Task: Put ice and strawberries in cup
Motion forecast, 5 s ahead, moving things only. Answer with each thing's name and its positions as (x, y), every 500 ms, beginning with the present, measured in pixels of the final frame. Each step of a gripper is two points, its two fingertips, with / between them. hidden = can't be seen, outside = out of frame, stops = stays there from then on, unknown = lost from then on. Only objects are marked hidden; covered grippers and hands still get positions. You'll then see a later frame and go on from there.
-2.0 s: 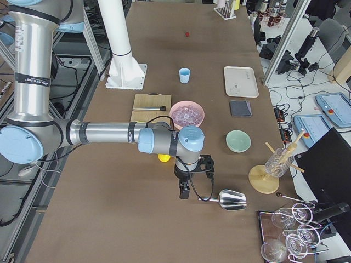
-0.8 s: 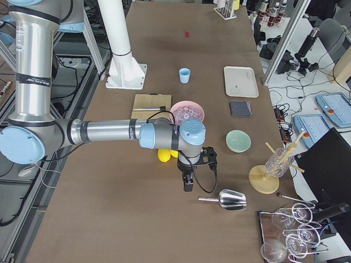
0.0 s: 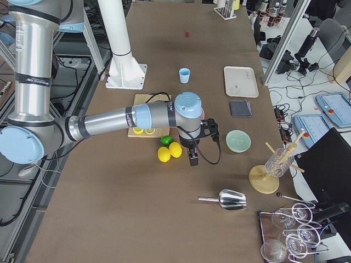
clear ice cube: hidden hidden (184, 119) (184, 119) (184, 119) (184, 119) (184, 119) (184, 117) (185, 115) (187, 99) (189, 81)
robot's left gripper: outside outside outside/(200, 1) stops
robot's right gripper: (188, 146)/(193, 164) (200, 127)/(203, 144) (201, 114)/(200, 128) (194, 108)/(192, 120) (188, 109)/(186, 119) (186, 111)/(185, 121) (184, 113)/(184, 122) (184, 115)/(183, 122) (185, 113)/(185, 116) (190, 101)/(190, 104) (193, 78)/(193, 81)

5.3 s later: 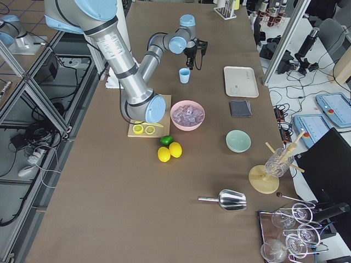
robot's right gripper: (192, 67)/(191, 70) (189, 63)/(188, 66) (189, 61)/(187, 68) (194, 64)/(192, 74) (201, 85)/(203, 95) (199, 101)/(201, 112) (193, 108)/(194, 117) (188, 106)/(188, 113) (187, 106)/(188, 113) (187, 106)/(188, 114) (189, 109)/(190, 116)

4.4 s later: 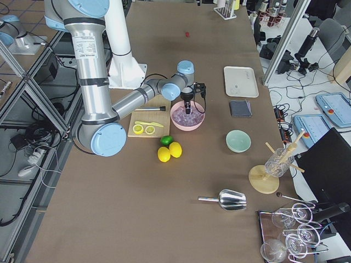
clear ice cube: (189, 113) (189, 114) (190, 114) (191, 107) (193, 92) (196, 77) (191, 74) (187, 72) hidden hidden hidden
robot's right gripper: (187, 106)/(188, 114) (188, 108)/(189, 115) (189, 109)/(190, 116) (189, 109)/(189, 113) (194, 92)/(194, 95) (196, 72)/(195, 74) (189, 68)/(189, 70) (188, 66)/(186, 72) (192, 69)/(191, 79) (194, 87)/(194, 98) (192, 107)/(191, 118)

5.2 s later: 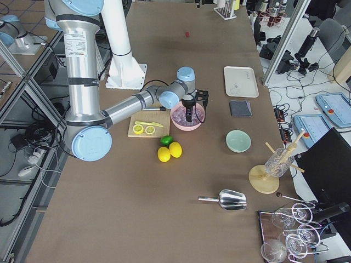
robot's right gripper: (191, 110)/(190, 121) (191, 113)/(190, 122) (181, 109)/(181, 117) (179, 112)/(180, 119) (181, 112)/(182, 119) (180, 114)/(182, 121) (180, 114)/(181, 121) (180, 112)/(181, 118) (178, 111)/(179, 118) (176, 113)/(177, 118) (179, 112)/(180, 116)

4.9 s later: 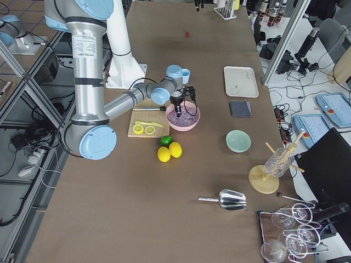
clear ice cube: (179, 116) (183, 100) (187, 84) (191, 68) (189, 68) hidden hidden hidden hidden hidden hidden
robot's left gripper: (201, 8)/(197, 11) (201, 8)/(197, 11) (201, 8)/(197, 11) (202, 9)/(197, 12) (201, 9)/(197, 12) (201, 9)/(197, 12) (201, 9)/(197, 12) (200, 10)/(197, 13) (197, 17)/(195, 21) (193, 23)/(190, 27) (191, 27)/(189, 32)
robot's right gripper: (178, 112)/(179, 116) (187, 95)/(188, 99) (194, 74)/(194, 77) (192, 64)/(192, 67) (189, 65)/(189, 68) (190, 61)/(189, 68) (199, 67)/(199, 77) (214, 96)/(218, 107) (211, 133)/(218, 147) (189, 166)/(196, 184) (185, 170)/(191, 189)

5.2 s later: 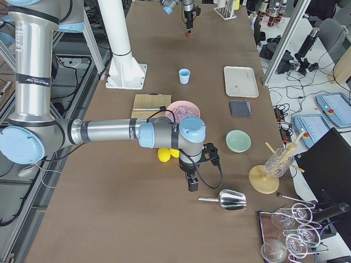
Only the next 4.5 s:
red strawberry: (188, 34) (188, 34) (187, 34) (187, 34) (188, 36) (190, 40) (191, 45) (181, 60) (184, 64) (185, 66)
robot's left gripper: (191, 29)/(188, 34) (190, 31)/(187, 36) (188, 33)/(186, 35) (187, 33)/(186, 35) (187, 32)/(186, 34) (193, 38)/(192, 39) (189, 50)/(189, 50) (181, 62)/(181, 62) (182, 67)/(182, 67) (185, 67)/(185, 68)

